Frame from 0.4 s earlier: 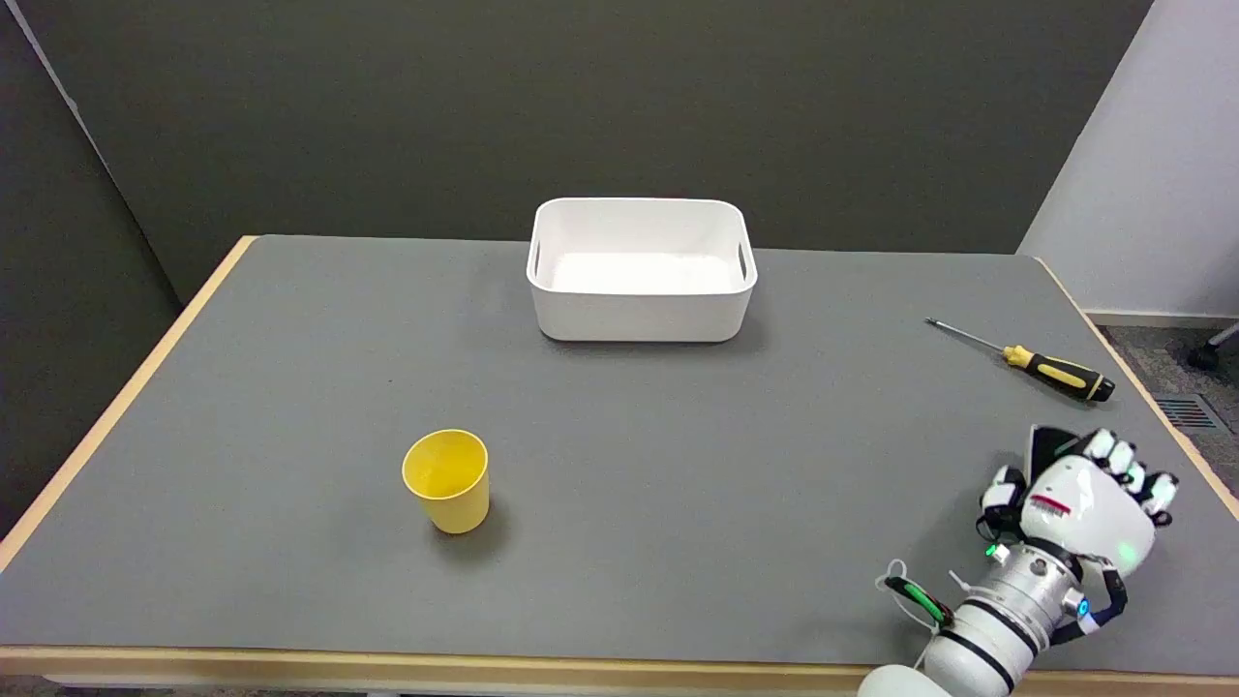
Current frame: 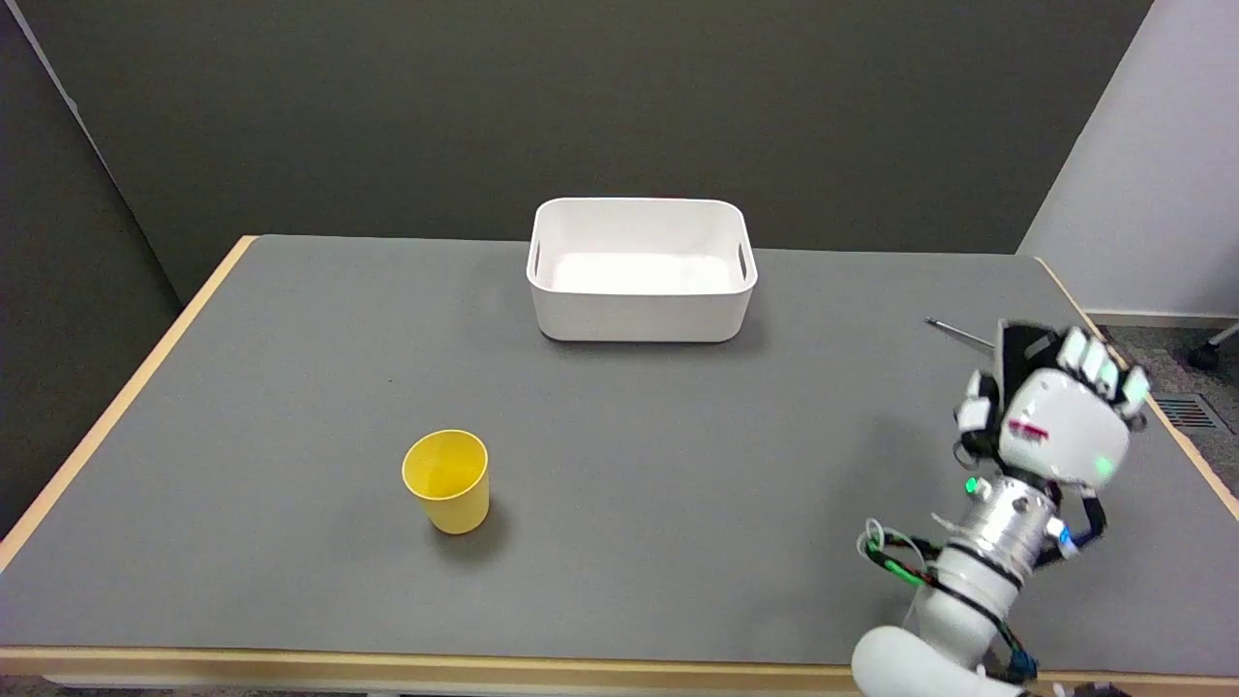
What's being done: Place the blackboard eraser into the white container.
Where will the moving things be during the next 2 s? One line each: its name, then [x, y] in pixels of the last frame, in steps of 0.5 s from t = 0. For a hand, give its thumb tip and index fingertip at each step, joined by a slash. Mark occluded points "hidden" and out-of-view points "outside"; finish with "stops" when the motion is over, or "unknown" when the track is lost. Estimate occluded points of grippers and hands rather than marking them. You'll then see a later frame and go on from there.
black blackboard eraser: [1028, 364] [900, 225] [745, 205] [680, 252] [641, 281]
white five-fingered robot hand: [980, 378]/[1067, 333] [861, 244]/[935, 184] [714, 203]/[757, 161] [676, 206]/[716, 157] [652, 207]/[691, 155]

